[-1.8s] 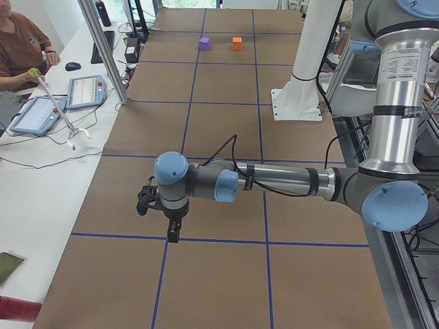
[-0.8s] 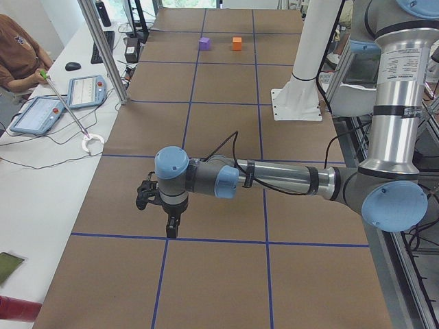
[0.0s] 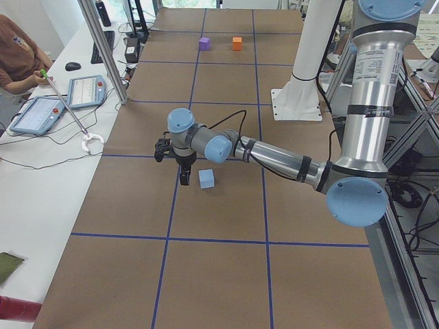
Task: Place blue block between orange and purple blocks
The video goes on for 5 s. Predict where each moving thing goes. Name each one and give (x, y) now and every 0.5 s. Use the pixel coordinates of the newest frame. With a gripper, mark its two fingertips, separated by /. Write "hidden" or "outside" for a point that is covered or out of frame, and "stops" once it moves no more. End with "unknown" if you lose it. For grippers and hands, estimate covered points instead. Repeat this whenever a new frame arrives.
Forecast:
light blue block: (206, 179) (206, 179) (206, 171) (206, 163) (205, 152) (208, 133) (210, 114) (211, 98) (212, 100) hidden hidden
robot's left gripper: (189, 182)/(192, 163) (199, 179)/(198, 162) (205, 185)/(205, 170) (209, 185)/(209, 174) (207, 158)/(207, 149) (208, 116)/(209, 109) (212, 98)/(212, 92) (213, 103)/(214, 97) (212, 105)/(213, 95) (207, 96)/(207, 85) (201, 112)/(203, 100)
robot's right gripper: (221, 5)/(220, 1) (221, 5)/(220, 1) (221, 5)/(220, 0) (221, 5)/(220, 0) (220, 5)/(220, 0) (218, 5)/(217, 0) (217, 6)/(216, 2) (207, 0)/outside outside outside (212, 29)/(214, 24)

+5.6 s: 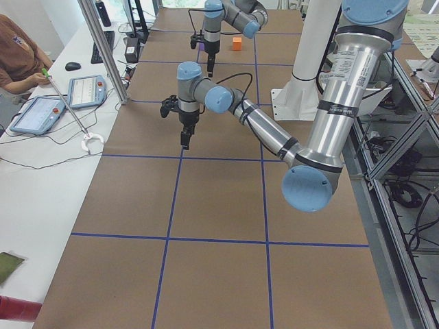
light blue block: hidden hidden (212, 100) (213, 94) (214, 83) (214, 67) (211, 43) (209, 34) (213, 36) (218, 40) (220, 42)
robot's left gripper: (188, 145)/(193, 131) (179, 171)/(187, 156) (178, 178)/(185, 163) (178, 179)/(185, 163) (177, 180)/(185, 164) (169, 200)/(180, 182) (165, 227)/(177, 205) (168, 234)/(179, 212) (165, 231)/(177, 209) stops
robot's right gripper: (212, 72)/(213, 64) (211, 93)/(212, 83) (213, 101)/(213, 91) (214, 105)/(215, 95) (216, 98)/(217, 93) (216, 69)/(216, 64) (212, 45)/(211, 41) (212, 37)/(211, 34) (215, 40)/(215, 36) (219, 44)/(219, 40) (223, 47)/(222, 43)

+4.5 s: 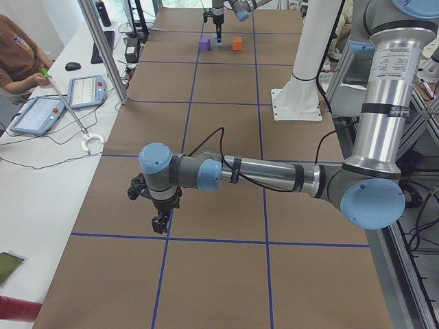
robot's left gripper: (165, 230)/(176, 209) (164, 230)/(176, 208) (164, 229)/(175, 207) (164, 229)/(175, 207) (164, 230)/(176, 208) (165, 232)/(177, 210) (168, 238)/(179, 215) (173, 238)/(179, 213) stops
robot's right gripper: (220, 44)/(220, 40) (223, 47)/(222, 43) (223, 48)/(222, 42) (220, 43)/(220, 37) (216, 21)/(215, 16) (220, 3)/outside (225, 4)/outside stops

